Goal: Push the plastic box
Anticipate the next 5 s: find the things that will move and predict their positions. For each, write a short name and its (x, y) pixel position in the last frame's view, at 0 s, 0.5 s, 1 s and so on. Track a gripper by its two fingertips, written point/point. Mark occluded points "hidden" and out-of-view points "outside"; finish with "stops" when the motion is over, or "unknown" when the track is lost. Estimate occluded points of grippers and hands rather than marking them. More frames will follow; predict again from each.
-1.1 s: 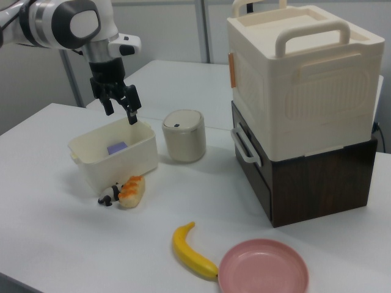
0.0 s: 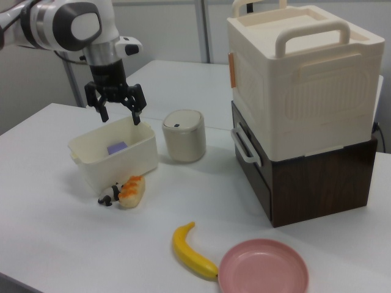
cream plastic box: (114, 154) (114, 154) (114, 154) (114, 154) (114, 154) (112, 152) (109, 149) (107, 146) (105, 144) (103, 143) (102, 141)
purple block: (117, 150) (117, 150) (117, 150) (117, 150) (117, 150) (116, 148) (113, 145) (110, 141) (108, 140) (106, 138) (105, 137)
gripper: (137, 124)/(108, 121) (142, 134)/(109, 139) (149, 148)/(118, 156) (149, 154)/(120, 164) (146, 157)/(118, 167) (143, 153)/(117, 165) (140, 148)/(115, 161) (137, 142)/(114, 156) (130, 138)/(108, 152) (132, 130)/(109, 144) (150, 111)/(121, 122)

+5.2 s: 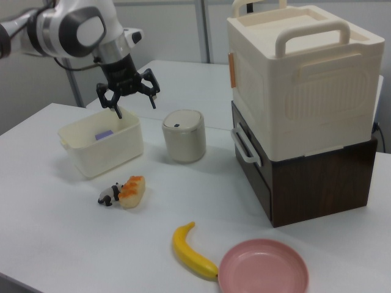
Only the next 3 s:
gripper: (154, 108)/(123, 117) (158, 117)/(126, 119) (150, 123)/(123, 117) (143, 122)/(116, 115) (140, 123)/(114, 116) (137, 120)/(110, 113) (136, 114)/(109, 108)

